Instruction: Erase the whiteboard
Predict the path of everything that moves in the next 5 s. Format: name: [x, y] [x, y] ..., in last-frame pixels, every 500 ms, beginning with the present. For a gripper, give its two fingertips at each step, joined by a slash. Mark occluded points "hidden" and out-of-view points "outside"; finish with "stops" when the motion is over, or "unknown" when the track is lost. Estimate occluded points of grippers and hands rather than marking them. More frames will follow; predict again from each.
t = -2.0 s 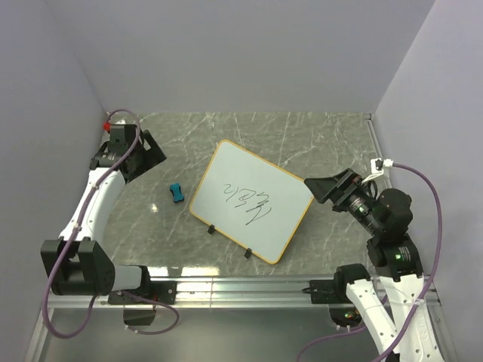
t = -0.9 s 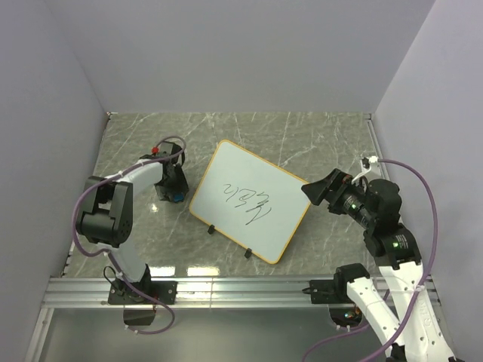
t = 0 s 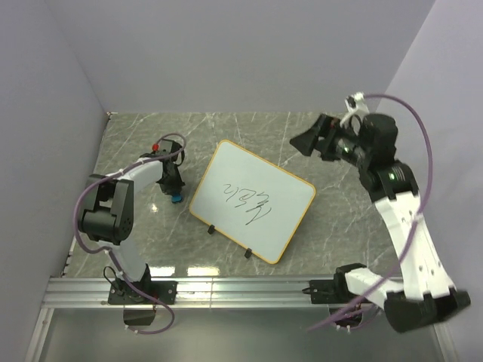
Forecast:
blue eraser: [176, 193] [189, 186] [201, 198] [228, 211] [265, 226] [252, 225] [241, 218] [273, 212] [260, 203] [253, 207] [236, 220]
robot's left gripper: [176, 193]/[177, 193] [182, 179]/[183, 178] [203, 202]/[204, 202] [228, 210]/[229, 210] [268, 225]/[269, 225] [249, 223]/[250, 223] [238, 217]/[239, 217] [276, 211]/[277, 211] [256, 203]/[257, 203] [251, 208]/[251, 207] [250, 208]/[250, 208]
robot's right gripper: [292, 140]/[312, 144] [267, 153]/[286, 156] [257, 172]/[268, 172] [258, 172]/[258, 172] [259, 173]/[260, 173] [259, 173]/[259, 173] [260, 172]/[261, 172] [264, 170]/[265, 170] stops

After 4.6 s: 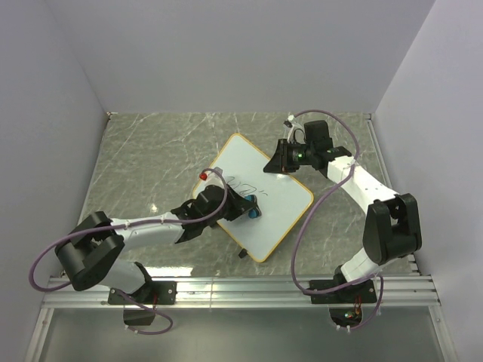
blue eraser: [252, 207] [234, 222] [218, 234] [247, 202] [263, 203] [220, 197] [234, 195] [249, 196] [250, 199] [241, 189] [224, 169]
robot's left gripper: [251, 208]/[251, 207] [249, 209]/[250, 208] [215, 235]/[216, 234] [243, 200]/[244, 199] [270, 203]/[270, 203] [217, 199]/[218, 199] [240, 196]/[240, 196] [246, 193]/[247, 193] [228, 198]/[228, 197] [264, 203]/[265, 203] [228, 169]/[228, 169]
robot's right gripper: [265, 170]/[267, 170] [265, 170]/[268, 170] [265, 176]/[267, 176] [265, 177]/[266, 177] [268, 177]/[268, 177] stops

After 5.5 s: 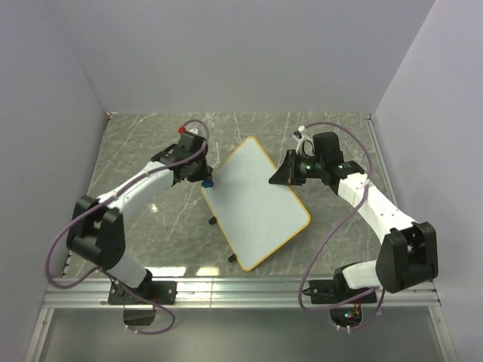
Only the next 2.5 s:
blue eraser: [207, 177] [176, 174] [177, 213] [186, 214] stops
robot's left gripper: [208, 175]/[208, 175] [176, 172]/[177, 172] [170, 213]/[179, 209] [166, 219]/[189, 207] [169, 185]/[193, 171] [170, 193]/[191, 186]
robot's right gripper: [271, 181]/[271, 181] [265, 185]/[281, 186] [280, 163]/[300, 162] [292, 173]/[313, 171] [304, 177]/[324, 178] [307, 201]/[325, 202]

